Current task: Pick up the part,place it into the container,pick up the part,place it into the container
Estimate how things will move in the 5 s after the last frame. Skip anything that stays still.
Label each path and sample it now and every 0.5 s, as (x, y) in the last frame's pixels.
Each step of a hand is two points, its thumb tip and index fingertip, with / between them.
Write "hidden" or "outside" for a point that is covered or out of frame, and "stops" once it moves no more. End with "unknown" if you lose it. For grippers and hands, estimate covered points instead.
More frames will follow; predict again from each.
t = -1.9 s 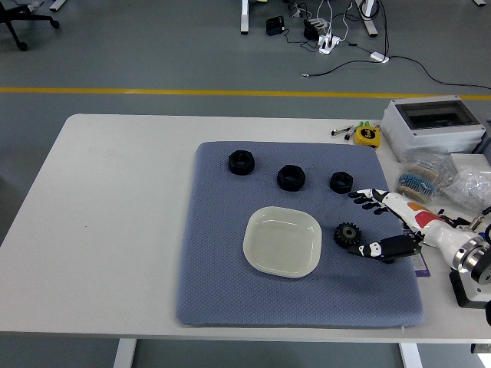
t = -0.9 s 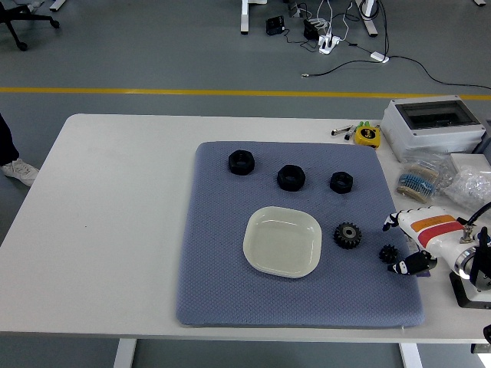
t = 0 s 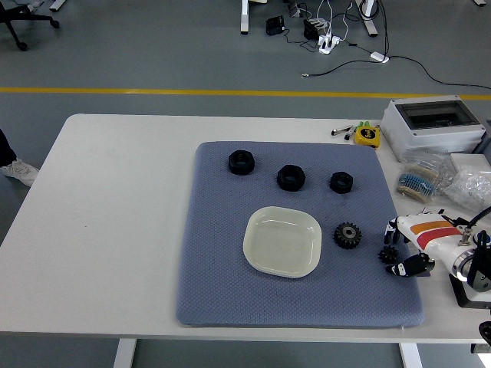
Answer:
small black gear: (388, 254) (388, 254) (387, 249) (370, 238) (326, 237) (287, 247) (282, 251) (288, 247) stops
white five-fingered robot hand: (386, 269)/(386, 242) (388, 267)/(383, 244) (387, 260)/(380, 241) (369, 251)/(361, 230) (328, 251)/(317, 230) (289, 257)/(279, 237) (279, 256)/(265, 218) (301, 244)/(282, 188) (338, 242)/(327, 195) (346, 252)/(340, 213) (344, 253)/(345, 224)

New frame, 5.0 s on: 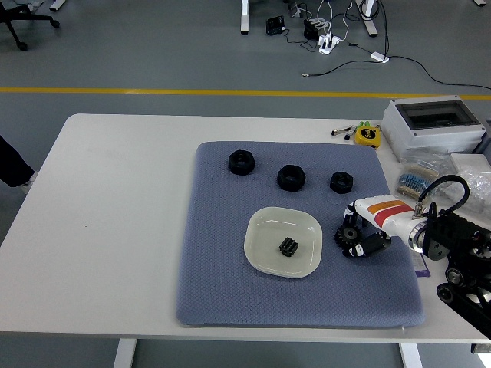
large black gear: (348, 236) (349, 235) (339, 225) (290, 225) (267, 238) (261, 247) (260, 254) stops
white five-fingered robot hand: (344, 253)/(345, 224) (343, 249)/(348, 222) (333, 241)/(337, 214) (287, 242)/(287, 212) (263, 255)/(262, 224) (259, 261)/(257, 228) (270, 249)/(261, 214) (286, 206)/(289, 172) (340, 189)/(332, 154) (386, 175)/(369, 161) (397, 166)/(382, 166)

